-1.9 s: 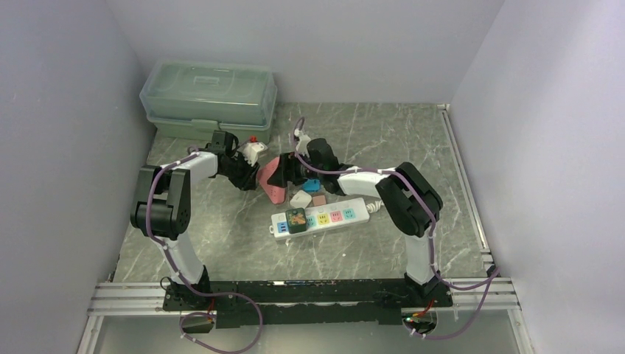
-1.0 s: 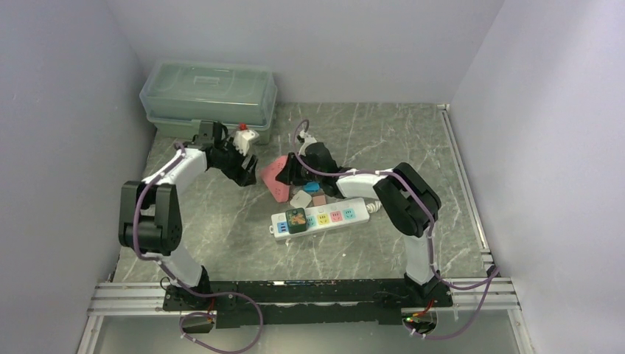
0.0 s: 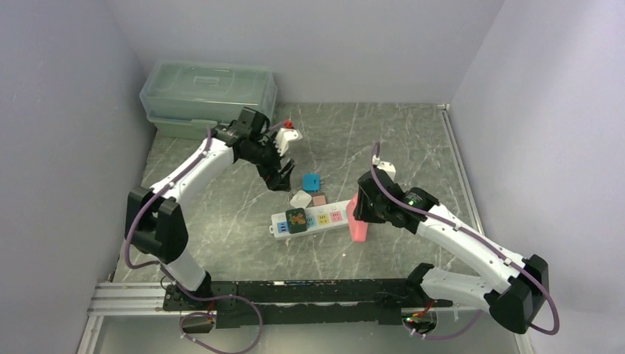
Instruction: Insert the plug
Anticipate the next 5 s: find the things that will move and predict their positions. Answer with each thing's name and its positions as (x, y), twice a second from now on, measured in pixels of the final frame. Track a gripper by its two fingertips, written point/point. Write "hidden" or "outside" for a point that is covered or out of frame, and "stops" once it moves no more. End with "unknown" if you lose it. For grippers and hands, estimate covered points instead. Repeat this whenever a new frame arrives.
pink triangular socket adapter: (357, 218) (363, 232) (354, 215) (349, 199) (344, 191) (339, 187) (334, 185) (329, 185) (331, 187) (333, 189) (334, 191)
white power strip: (319, 218) (317, 217) (309, 212) (303, 210) stops
small pinkish-tan plug: (318, 200) (318, 199) (313, 189) hidden hidden (304, 183) stops
white square plug: (301, 199) hidden hidden hidden (290, 193) stops
blue square plug: (311, 183) (311, 183) hidden (304, 167) stops
robot's left gripper: (281, 169)/(290, 189) (303, 186)/(310, 207) (300, 199)/(306, 217) (303, 206)/(310, 221) (301, 163)/(311, 181) (290, 160)/(301, 178) (290, 162)/(300, 180) (294, 161)/(301, 180) (293, 154)/(292, 181) (295, 160)/(293, 184) (298, 163)/(298, 185)
robot's right gripper: (357, 212)/(366, 213) (361, 225)/(370, 227) (353, 209)/(362, 211) (347, 195)/(356, 196) (341, 187)/(348, 189) (336, 186)/(342, 190) (339, 183)/(343, 187) (331, 183)/(333, 188) (332, 177)/(333, 183) (335, 185)/(336, 191) (338, 188)/(339, 194)

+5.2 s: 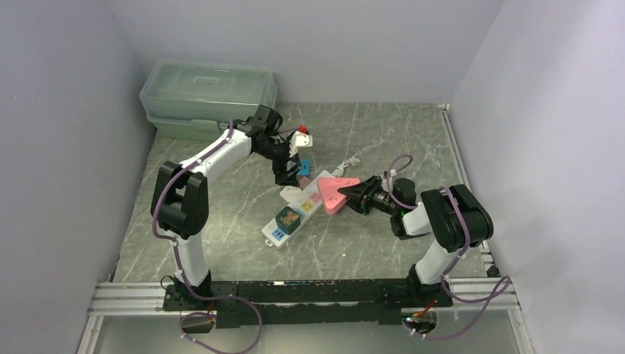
robot's left gripper: (300, 163)/(300, 185) (300, 164)/(301, 187) (300, 166)/(302, 187) (311, 168)/(313, 187) (316, 167)/(319, 184) (322, 170)/(325, 186) (326, 171)/(327, 184) (327, 173)/(328, 185) (320, 162)/(326, 183) (305, 179)/(312, 199) (302, 190)/(308, 210)
robot's right gripper: (339, 190)/(339, 196) (340, 188)/(340, 194) (340, 188)/(340, 194) (340, 189)/(340, 195) (340, 191)/(340, 197) (340, 194)/(340, 200) (340, 196)/(341, 201) (343, 191)/(349, 207) (355, 187)/(371, 198) (356, 153)/(375, 160) (342, 156)/(365, 159)

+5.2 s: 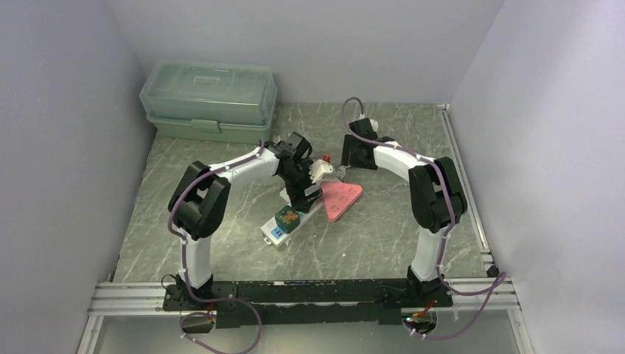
pink triangular socket adapter: (339, 199) (343, 207) (343, 226) stops
small pinkish-tan plug: hidden hidden hidden (304, 183) (304, 183) (305, 184) (306, 184) (308, 185) (310, 183) (316, 160) (319, 157)
robot's left gripper: (303, 191)/(308, 212) (307, 195)/(308, 215) (314, 204)/(310, 225) (314, 159)/(314, 184) (290, 160)/(297, 179) (290, 180)/(296, 197) (295, 176)/(302, 193) (303, 177)/(307, 190) (304, 181)/(306, 190) (310, 155)/(311, 167) (311, 151)/(312, 165)
robot's right gripper: (346, 164)/(365, 166) (359, 176)/(371, 179) (375, 200)/(387, 204) (373, 179)/(390, 185) (359, 170)/(382, 176) (355, 174)/(377, 180) (355, 174)/(376, 179) (356, 179)/(376, 183) (356, 179)/(375, 183) (342, 165)/(361, 171) (328, 151)/(342, 156)

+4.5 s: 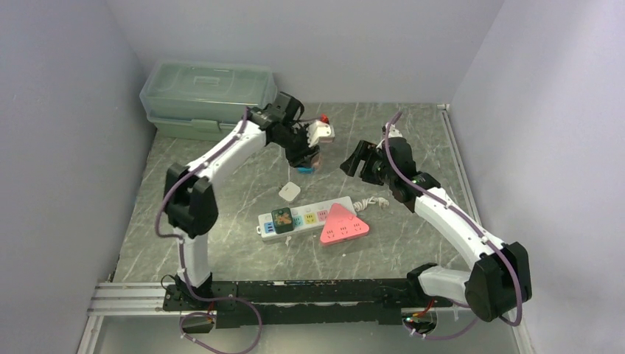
small pinkish-tan plug: (315, 160) (319, 157) (320, 156) hidden hidden hidden (312, 185) hidden hidden hidden hidden
robot's left gripper: (310, 156)/(311, 167) (311, 151)/(312, 165) (315, 151)/(316, 165) (315, 149)/(316, 164) (312, 147)/(316, 176) (274, 181)/(282, 207) (244, 177)/(262, 199) (225, 178)/(248, 186) stops
robot's right gripper: (342, 165)/(361, 171) (329, 151)/(342, 156) (318, 154)/(330, 158) (317, 154)/(327, 157) (320, 158)/(326, 159) (324, 168)/(329, 164) (314, 188)/(316, 180) (314, 206)/(313, 198) (315, 213)/(313, 205) (310, 214)/(308, 207) (308, 214)/(306, 206)

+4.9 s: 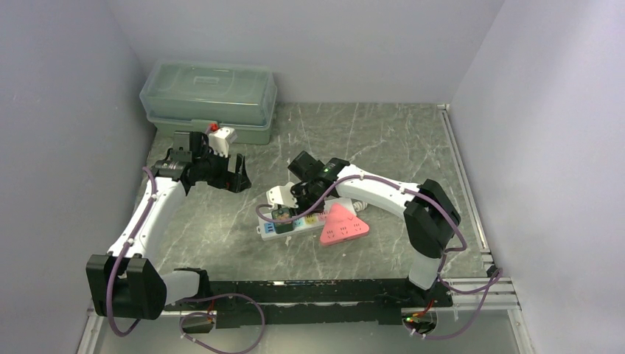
robot's left gripper: (228, 177)/(250, 184) (228, 176)/(250, 184) (229, 177)/(251, 185) (229, 178)/(251, 186) (229, 178)/(251, 186) (230, 178)/(252, 186) (229, 178)/(251, 186) (230, 173)/(252, 181) (231, 160)/(252, 170) (230, 165)/(250, 175) (230, 167)/(250, 176)
robot's right gripper: (308, 214)/(306, 206) (309, 215)/(307, 208) (310, 217)/(308, 210) (310, 217)/(308, 210) (309, 218)/(307, 211) (308, 220)/(306, 212) (308, 221)/(306, 212) (306, 222)/(302, 195) (304, 146)/(326, 130) (279, 167)/(302, 153) (279, 186)/(301, 171)

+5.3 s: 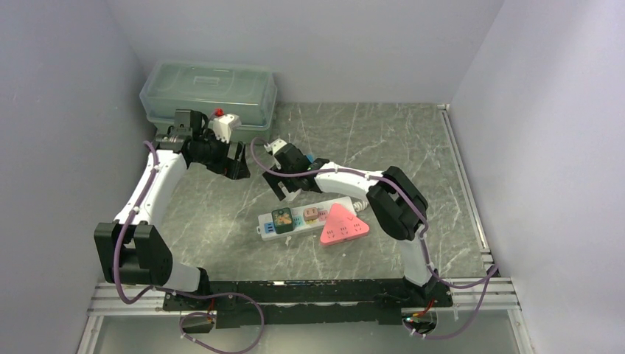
white square plug: (289, 192) (286, 179) (282, 165) (278, 151) (281, 171) (265, 168) (256, 175) (259, 169) (263, 161) (266, 158) (269, 155)
robot's left gripper: (229, 165)/(250, 174) (229, 164)/(250, 173) (229, 163)/(250, 172) (236, 150)/(252, 164) (246, 146)/(259, 159) (252, 158)/(262, 165) (259, 167)/(260, 168) (260, 161)/(260, 163) (261, 156)/(261, 160) (263, 152)/(263, 156) (263, 141)/(263, 166)
robot's right gripper: (279, 192)/(300, 176) (281, 197)/(299, 183) (284, 194)/(297, 183) (275, 153)/(291, 142) (277, 181)/(288, 164) (259, 178)/(268, 158) (252, 178)/(261, 157) (279, 163)/(292, 143) (277, 162)/(278, 147) (272, 155)/(272, 146) (269, 151)/(269, 149)

